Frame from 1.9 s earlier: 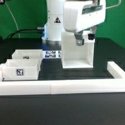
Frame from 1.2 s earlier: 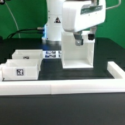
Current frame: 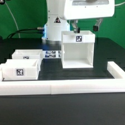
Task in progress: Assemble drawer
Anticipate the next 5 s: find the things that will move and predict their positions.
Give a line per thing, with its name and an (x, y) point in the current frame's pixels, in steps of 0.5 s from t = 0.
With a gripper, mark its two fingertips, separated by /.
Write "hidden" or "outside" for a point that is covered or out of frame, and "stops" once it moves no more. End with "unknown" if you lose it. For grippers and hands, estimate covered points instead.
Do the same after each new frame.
white drawer housing: (78, 49) (78, 49) (78, 49) (78, 49) (77, 49) (77, 50) (80, 54) (84, 59) (86, 61) (88, 62) (90, 63)
gripper: (79, 33)/(94, 31) (80, 31)/(98, 31) (81, 36)/(97, 36) (85, 37)/(94, 37) (89, 37)/(90, 37) (89, 37)/(90, 37) (93, 40)/(94, 39) (98, 44)/(100, 44) (105, 47)/(106, 47) (106, 47)/(107, 47) (108, 47)/(109, 46)

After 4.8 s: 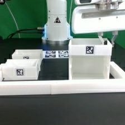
white drawer housing: (90, 63) (90, 61) (91, 60) (94, 58) (99, 58) (102, 59) (103, 60) (104, 62) (105, 62) (106, 63) (105, 64)
gripper: (107, 47)/(109, 47) (104, 47)/(105, 47) (108, 46)/(109, 46) (108, 45)/(109, 46) (109, 46)/(109, 46) (110, 48)/(111, 48) (113, 49)/(113, 49) (115, 51)/(115, 51) (114, 51)/(115, 51) (116, 52)/(117, 52) (115, 52)/(117, 53)

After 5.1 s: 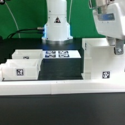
gripper: (115, 52)/(118, 53) (113, 51)/(122, 54) (105, 43)/(117, 44) (100, 40)/(116, 40) (87, 35)/(110, 33) (70, 36)/(93, 33) (51, 41)/(74, 39) (35, 48)/(57, 48) (34, 50)/(56, 48) (30, 60)/(51, 60) (27, 67)/(47, 67)

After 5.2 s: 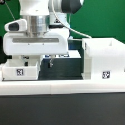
white drawer with knob: (21, 69) (21, 69) (21, 69) (21, 69) (21, 69) (23, 68) (31, 63) (33, 65) (38, 67) (42, 68) (51, 70)
gripper: (27, 67)/(47, 67) (28, 69)/(47, 69) (28, 70)/(47, 69) (34, 70)/(41, 70) (37, 70)/(38, 70) (39, 69)/(40, 69) (46, 64)/(48, 63) (46, 65)/(47, 64) (48, 66)/(49, 65) (47, 66)/(48, 65) (49, 67)/(49, 66)

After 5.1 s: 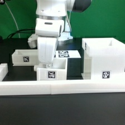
white drawer with knob: (53, 70) (57, 71) (63, 72) (65, 71) (67, 71) (69, 71) (73, 72) (75, 73) (76, 73) (76, 73) (77, 73)
gripper: (49, 67)/(49, 66) (52, 67)/(52, 66) (56, 68)/(56, 68) (61, 69)/(61, 68) (61, 69)/(61, 68) (63, 68)/(63, 68) (67, 69)/(67, 68) (67, 70)/(67, 70) (68, 70)/(68, 70) (68, 70)/(68, 70) (69, 70)/(69, 70)

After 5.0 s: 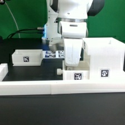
gripper: (69, 70)/(69, 70) (71, 71)/(71, 70) (70, 70)/(70, 70) (69, 71)/(69, 70) (71, 70)/(70, 70) (70, 70)/(69, 70) (71, 71)/(70, 65) (62, 64)/(61, 58) (53, 66)/(52, 60) (43, 70)/(42, 63) (48, 74)/(46, 66)

